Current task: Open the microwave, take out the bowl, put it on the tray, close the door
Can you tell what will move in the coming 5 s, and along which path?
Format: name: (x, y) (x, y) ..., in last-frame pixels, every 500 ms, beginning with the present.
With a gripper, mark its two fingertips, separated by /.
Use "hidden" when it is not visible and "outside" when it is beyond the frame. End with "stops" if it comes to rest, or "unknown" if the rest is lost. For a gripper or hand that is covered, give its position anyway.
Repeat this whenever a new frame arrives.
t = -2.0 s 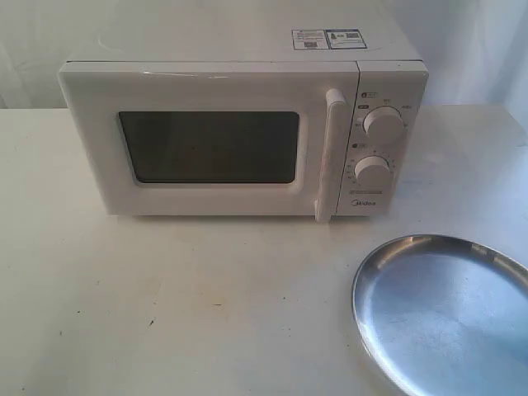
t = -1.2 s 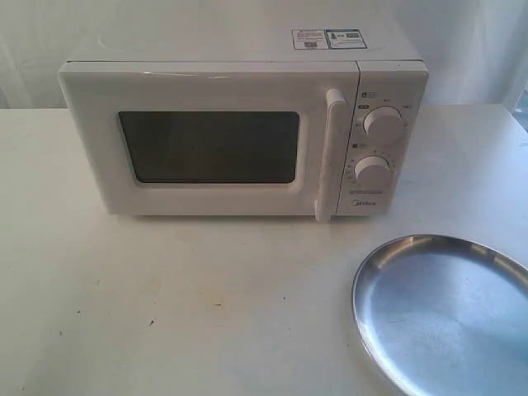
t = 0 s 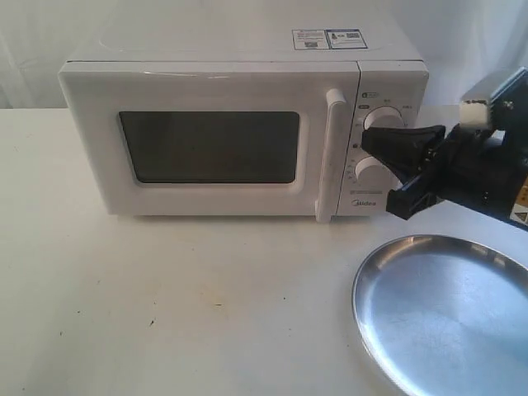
black robot gripper: (362, 142)/(365, 132) (349, 146)/(370, 129) (322, 150)/(346, 135) (319, 149)/(344, 135) (330, 152)/(345, 139) (295, 212)/(295, 204) (332, 166)/(344, 150) (331, 158)/(351, 137) (324, 149)/(344, 131) (324, 143)/(343, 130) (326, 142)/(340, 130)

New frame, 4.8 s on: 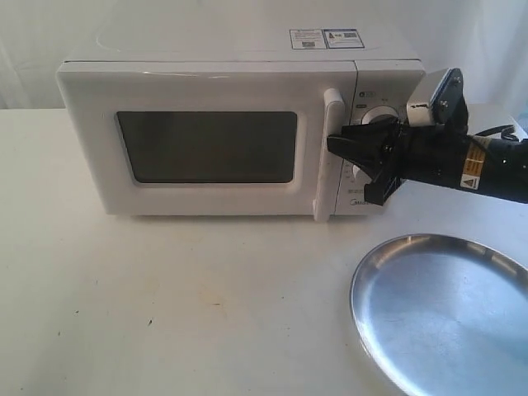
white microwave door: (210, 142) (205, 141) (205, 141) (204, 141) (204, 141) (203, 147) (199, 159) (198, 165) stops
black robot gripper: (328, 143)/(342, 130) (323, 142)/(337, 130) (315, 148)/(334, 131) (309, 153)/(332, 132) (309, 154)/(332, 132) (310, 163)/(327, 147) (299, 194)/(307, 179) (296, 218)/(307, 195) (310, 209)/(326, 185) (328, 184)/(338, 167) (346, 159)/(349, 150)

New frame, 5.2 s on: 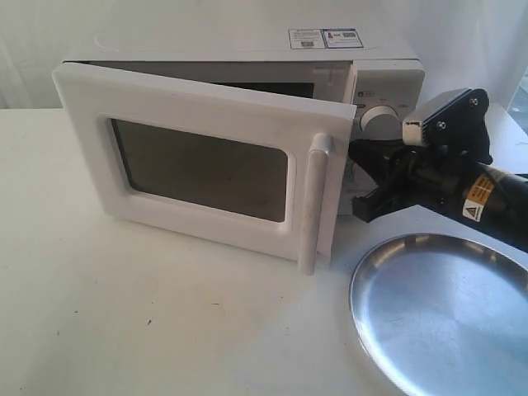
white microwave door: (200, 163) (186, 185) (178, 192) (158, 206) (120, 226) (88, 233) (81, 233) (86, 233) (88, 233) (86, 233) (83, 233)
cream bowl: hidden (218, 138) (218, 138) (218, 138) (218, 138) (218, 138) (218, 138) (218, 139) (211, 144) (272, 195) (421, 268)
black robot gripper: (348, 153)/(351, 145) (307, 193)/(309, 183) (291, 210)/(293, 200) (258, 243)/(259, 233) (238, 246)/(239, 237) (210, 191)/(215, 183) (201, 169)/(221, 146) (198, 160)/(215, 146) (179, 169)/(191, 157) (233, 214)/(248, 198) (368, 267)/(383, 255)

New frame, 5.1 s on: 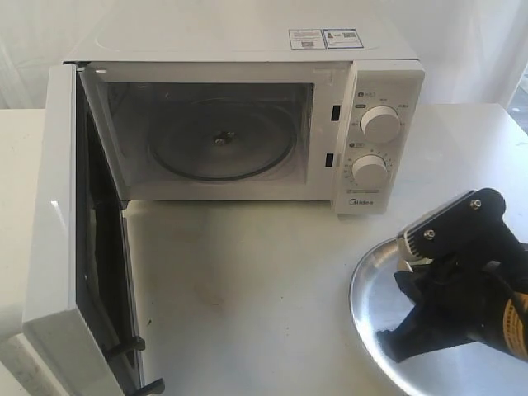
white microwave door: (82, 233) (83, 233) (83, 233) (84, 233) (84, 233) (84, 233) (84, 233) (120, 207) (210, 142) stops
cream bowl: (450, 283) (473, 312) (475, 315) (475, 315) (475, 315) (475, 315) (475, 315) hidden (475, 315) hidden (475, 315)
black robot gripper: (395, 278)/(410, 266) (418, 306)/(429, 290) (417, 305)/(432, 288) (387, 299)/(414, 278) (314, 262)/(321, 251) (167, 166)/(172, 155) (59, 175)/(88, 148) (124, 164)/(170, 125) (301, 132)/(318, 124) (268, 132)/(304, 107) (338, 394)/(371, 394)

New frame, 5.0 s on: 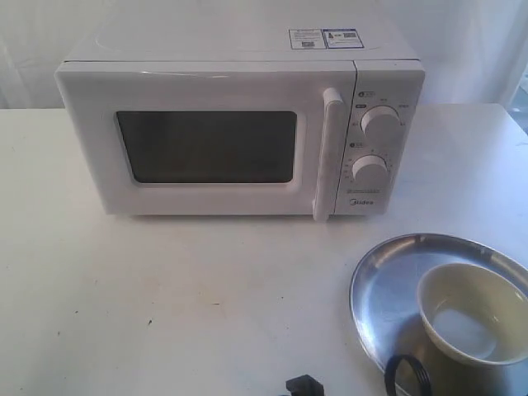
black robot gripper: (338, 394)/(371, 394) (337, 315)/(361, 312) (335, 235)/(350, 227) (391, 166)/(401, 150) outside outside outside outside outside outside outside

